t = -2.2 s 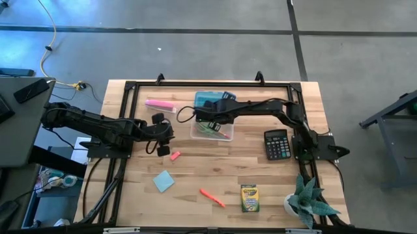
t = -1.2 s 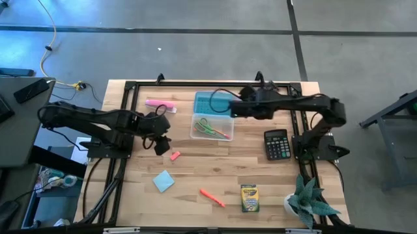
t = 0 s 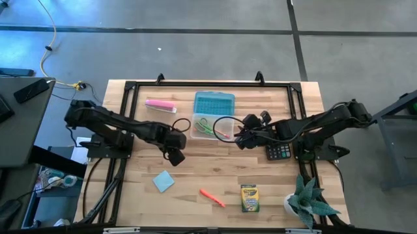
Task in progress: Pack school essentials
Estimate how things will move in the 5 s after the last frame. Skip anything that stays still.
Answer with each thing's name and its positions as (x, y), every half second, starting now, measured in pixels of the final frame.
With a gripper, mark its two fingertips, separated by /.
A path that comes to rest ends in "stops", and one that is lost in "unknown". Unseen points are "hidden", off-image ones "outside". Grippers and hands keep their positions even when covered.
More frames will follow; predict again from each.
robot's left gripper: (172, 148)/(176, 154) (174, 151)/(178, 157) (173, 152)/(177, 157) (173, 153)/(174, 155) (175, 151)/(176, 153) (187, 136)/(188, 139) (214, 123)/(214, 126) (213, 120)/(213, 123) (209, 118)/(209, 124) (196, 122)/(196, 127) (183, 136)/(184, 141)
robot's right gripper: (238, 126)/(243, 122) (238, 126)/(243, 122) (238, 126)/(243, 122) (238, 126)/(242, 122) (238, 126)/(242, 122) (238, 126)/(242, 122) (238, 126)/(242, 122) (238, 126)/(243, 122) (236, 129)/(240, 125) (223, 139)/(226, 133) (220, 145)/(222, 138)

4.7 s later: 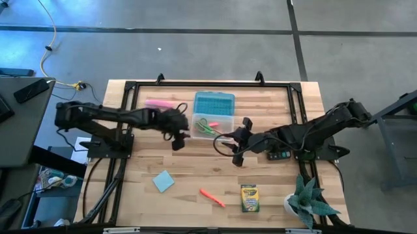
orange highlighter: (212, 198) (212, 198) (212, 198) (212, 198) (212, 198) (212, 198) (212, 198) hidden (217, 149) (216, 126) (218, 128)
robot's left gripper: (189, 131)/(190, 136) (182, 136)/(184, 141) (180, 136)/(182, 141) (180, 140)/(182, 145) (169, 142)/(172, 146) (169, 142)/(171, 146) (169, 142)/(171, 146) (168, 149)/(170, 153) (167, 154)/(169, 159) (171, 156)/(172, 161) (172, 156)/(174, 160)
robot's right gripper: (222, 143)/(224, 136) (217, 150)/(219, 143) (214, 177)/(215, 171) (212, 195)/(214, 188) (210, 202)/(211, 196) (211, 200)/(213, 194) (214, 196)/(214, 195) (216, 180)/(216, 179) (219, 147)/(219, 146) (216, 127)/(217, 127) (218, 126)/(219, 124)

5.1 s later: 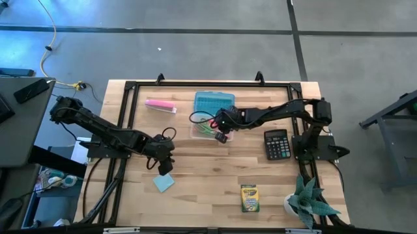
robot's left gripper: (172, 156)/(174, 161) (172, 155)/(174, 160) (172, 153)/(175, 161) (172, 153)/(175, 161) (172, 153)/(175, 161) (172, 153)/(175, 161) (172, 153)/(176, 161) (172, 153)/(176, 161) (172, 154)/(176, 161) (178, 160)/(181, 167) (176, 168)/(178, 174)
robot's right gripper: (218, 125)/(219, 124) (216, 125)/(219, 119) (218, 118)/(221, 111) (238, 117)/(241, 110) (254, 116)/(256, 110) (258, 118)/(261, 112) (259, 120)/(261, 113) (258, 128)/(260, 121) stops

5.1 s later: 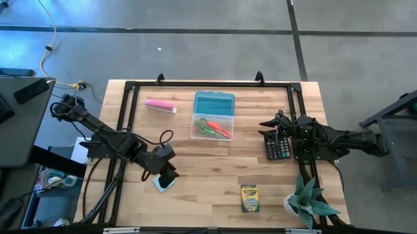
blue sticky note pad: (164, 181) hidden hidden (164, 181) (164, 181) (164, 181) (164, 181) (164, 180) (170, 171) (184, 151) (197, 132)
robot's left gripper: (176, 169)/(178, 175) (172, 174)/(174, 177) (168, 175)/(170, 178) (165, 178)/(168, 181) (161, 175)/(170, 185) (159, 175)/(170, 188) (158, 174)/(169, 187) (159, 175)/(168, 186) (169, 171)/(175, 181) (187, 151)/(191, 163) (203, 124)/(204, 136)

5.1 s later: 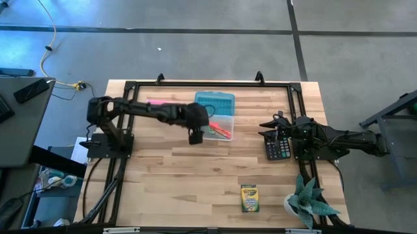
robot's left gripper: (202, 121)/(203, 132) (203, 121)/(203, 133) (202, 119)/(203, 134) (195, 119)/(198, 135) (193, 136)/(197, 153) (194, 144)/(197, 162) (195, 144)/(197, 162) (195, 144)/(197, 162) (195, 143)/(197, 161) stops
robot's right gripper: (258, 132)/(259, 126) (258, 132)/(259, 126) (258, 132)/(259, 126) (258, 132)/(259, 126) (258, 133)/(259, 126) (258, 133)/(259, 126) (258, 130)/(259, 126) (260, 128)/(259, 123) (268, 125)/(265, 117) (257, 137)/(260, 133) (248, 157)/(255, 154)

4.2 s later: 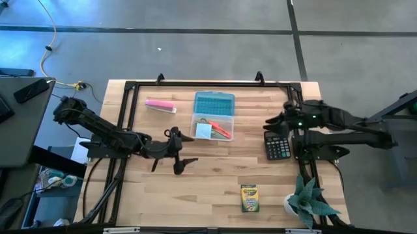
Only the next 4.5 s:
robot's right gripper: (263, 127)/(265, 122) (253, 145)/(258, 141) (243, 165)/(250, 160) (240, 179)/(251, 175) (242, 195)/(256, 194) (244, 200)/(260, 198) (243, 198)/(260, 196) (243, 200)/(260, 199) stops

